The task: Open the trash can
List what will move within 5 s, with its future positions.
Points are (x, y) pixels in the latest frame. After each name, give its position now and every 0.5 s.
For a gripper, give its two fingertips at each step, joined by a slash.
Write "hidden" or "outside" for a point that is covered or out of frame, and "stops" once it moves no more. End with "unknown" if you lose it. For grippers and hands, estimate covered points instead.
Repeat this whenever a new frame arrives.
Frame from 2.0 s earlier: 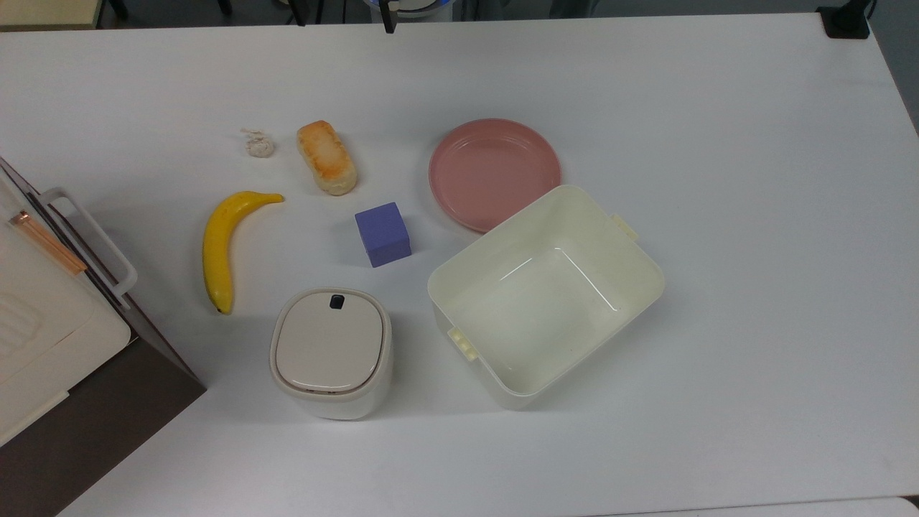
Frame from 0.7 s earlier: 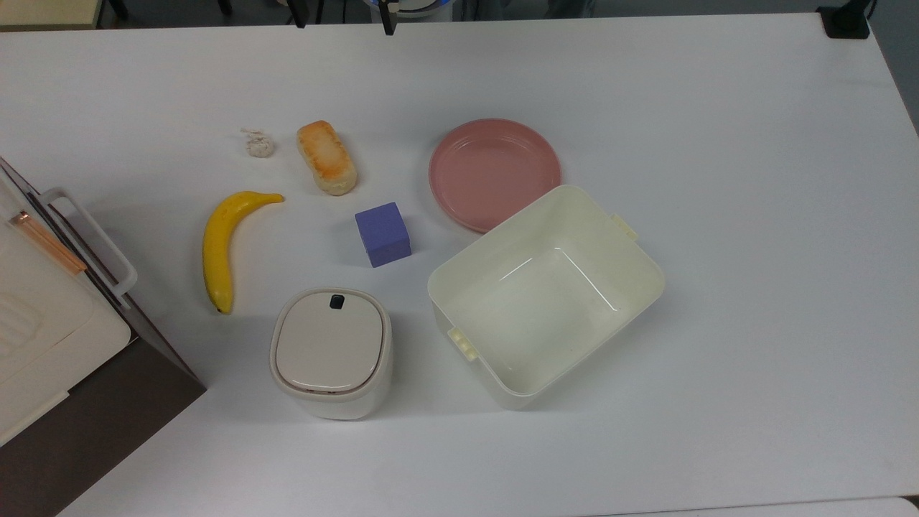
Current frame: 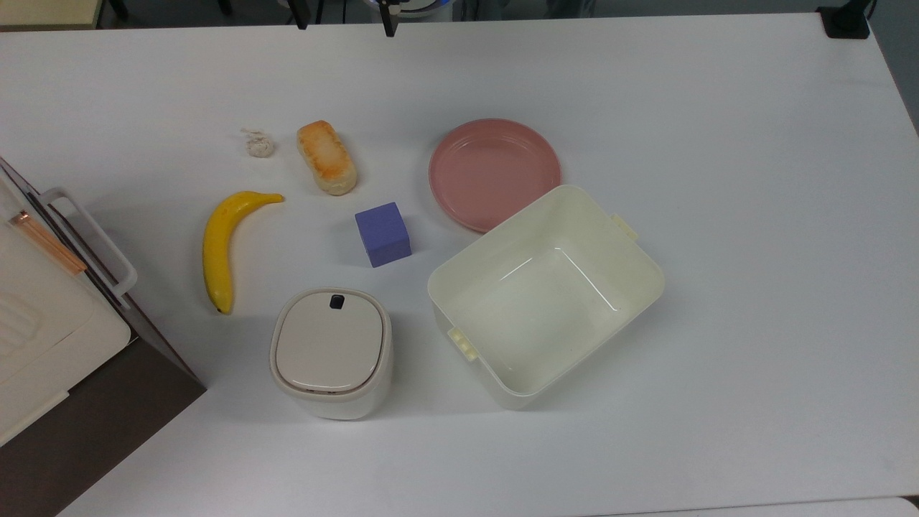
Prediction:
small white trash can: (332, 353) (332, 353) (332, 353) (332, 353) (332, 353) (332, 353) (329, 371) (327, 384) stops
gripper: (310, 29)/(389, 34) (306, 23)/(385, 29) (299, 22)/(381, 21) (293, 37)/(374, 37) (324, 87)/(334, 88) (324, 211)/(324, 211) (336, 308)/(336, 308) (318, 316)/(319, 316) (314, 328)/(315, 328) (317, 342)/(318, 342) (315, 359)/(315, 359)

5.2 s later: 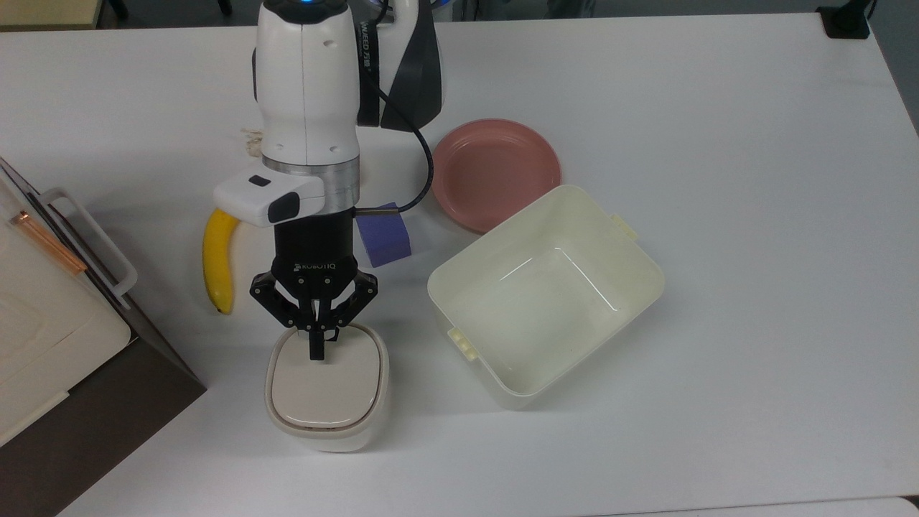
gripper: (317, 360)/(318, 360) (324, 358)/(325, 358) (331, 342)/(331, 342) (329, 340)/(330, 340) (328, 339)/(329, 339) (327, 339)/(328, 339) (320, 339)/(321, 339) (317, 338)/(318, 338) (310, 317)/(311, 317) (304, 190)/(305, 190) (313, 36)/(318, 36)

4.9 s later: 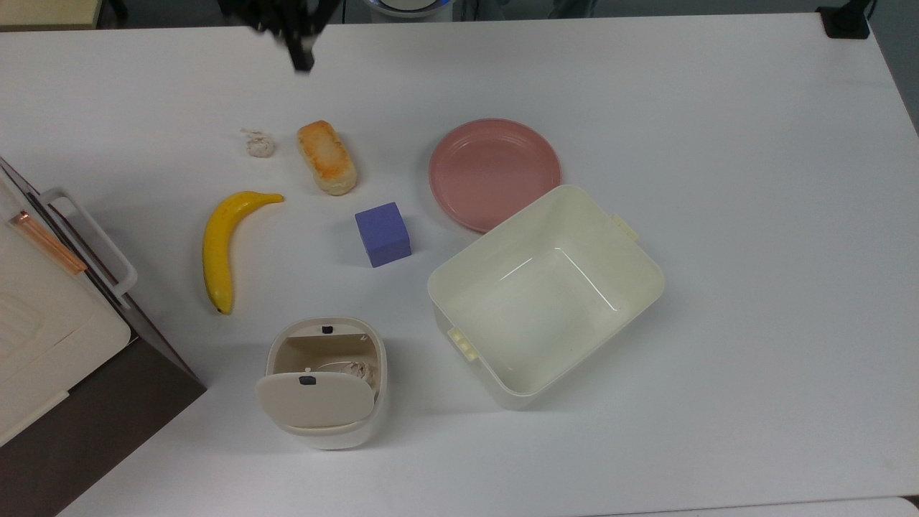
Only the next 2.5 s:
gripper: (306, 66)/(307, 66) outside outside (287, 3)/(370, 4) stops

